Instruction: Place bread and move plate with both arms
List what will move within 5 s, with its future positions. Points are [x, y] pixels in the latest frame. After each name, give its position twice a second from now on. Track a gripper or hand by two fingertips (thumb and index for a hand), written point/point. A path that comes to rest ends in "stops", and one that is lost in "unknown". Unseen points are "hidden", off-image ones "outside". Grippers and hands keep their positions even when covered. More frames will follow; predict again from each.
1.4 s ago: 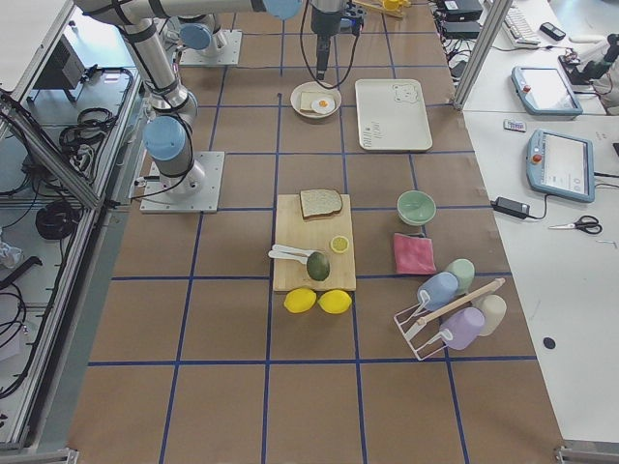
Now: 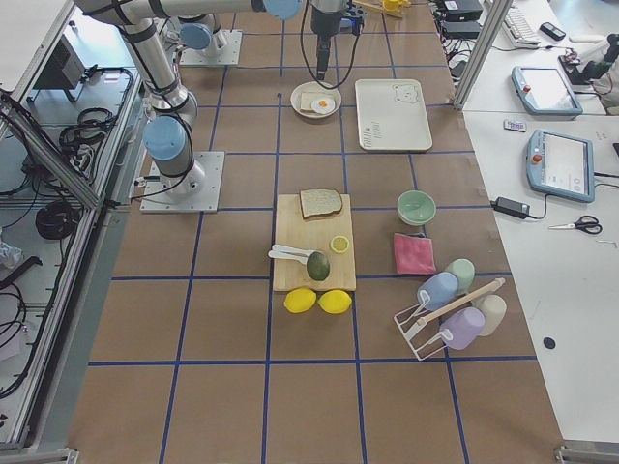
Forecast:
robot's right gripper: [322, 61]/[320, 80] [323, 61]/[321, 81] [322, 62]/[321, 81] [325, 69]/[323, 88] [324, 96]/[319, 116] [326, 119]/[321, 138] [327, 144]/[324, 162] [319, 166]/[315, 182] [319, 176]/[315, 190] [323, 180]/[318, 194] [326, 185]/[322, 198]

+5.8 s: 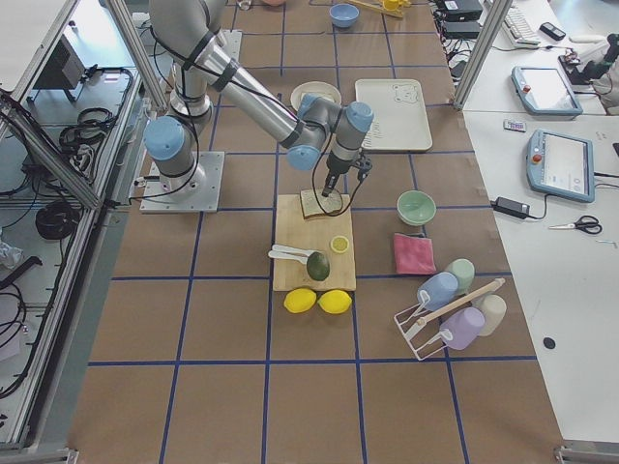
bread slice with brown crust: [321, 203] [323, 198] [325, 185] [324, 152] [323, 119] [322, 92] [319, 92] [317, 95] [316, 97] stops
robot's right gripper: [326, 191]/[324, 196] [328, 191]/[328, 192] [332, 176]/[332, 178] [339, 138]/[339, 139] [334, 91]/[334, 92] [331, 80]/[330, 81] [329, 82]/[328, 83] [325, 89]/[325, 89] [325, 89]/[324, 89] [323, 88]/[323, 88] [325, 83]/[322, 88]

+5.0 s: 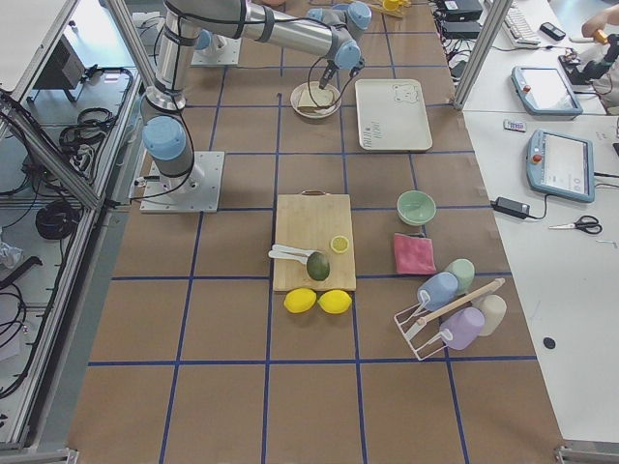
human hand: [590, 36]/[583, 36] [585, 38]/[578, 37] [579, 41]/[573, 39] [574, 43]/[568, 40] stops
robot's left gripper: outside outside outside [331, 1]/[334, 11] [324, 37]/[328, 48] [317, 63]/[321, 75] [314, 75]/[317, 84] [312, 83]/[315, 92] [313, 82]/[315, 91] stops
robot's right gripper: [325, 83]/[322, 88] [334, 70]/[326, 85] [337, 60]/[334, 79] [328, 58]/[330, 77] stops

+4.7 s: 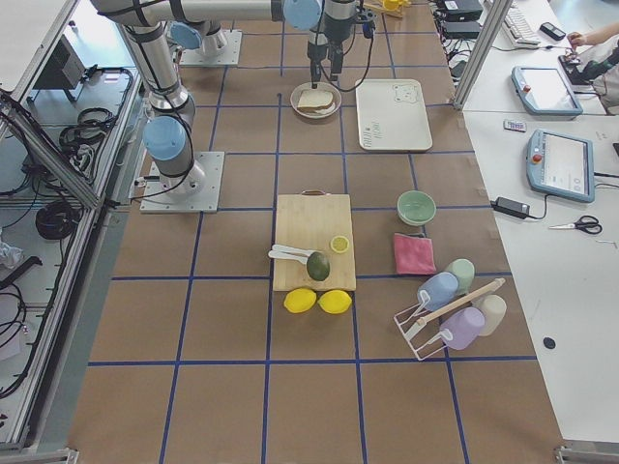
bread slice with brown crust: [315, 100] [318, 100] [324, 95] [333, 88] [356, 86] [372, 87] [380, 94] [388, 101] stops
round cream plate: [315, 100] [318, 99] [324, 94] [333, 88] [355, 85] [370, 86] [379, 94] [387, 101] stops
robot's left gripper: [314, 85]/[315, 89] [317, 84]/[317, 85] [320, 78]/[320, 78] [328, 73]/[328, 73] [348, 68]/[348, 69] [374, 72]/[374, 72] [383, 82]/[383, 83] [382, 86]/[382, 87] [380, 83]/[384, 86] [372, 61]/[379, 67] [347, 14]/[351, 23]

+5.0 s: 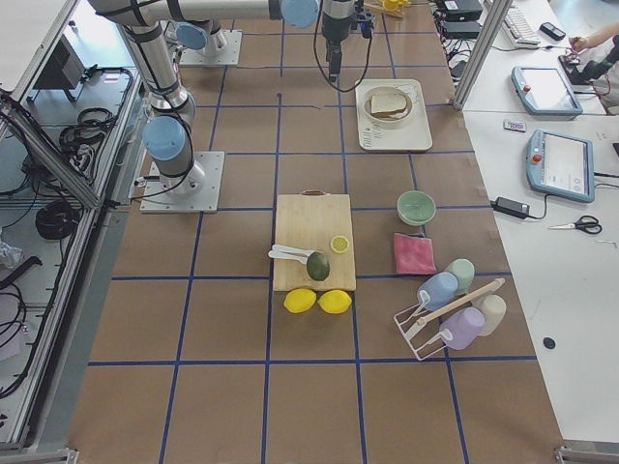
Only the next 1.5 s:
robot's left gripper: [348, 17]/[353, 26] outside outside outside

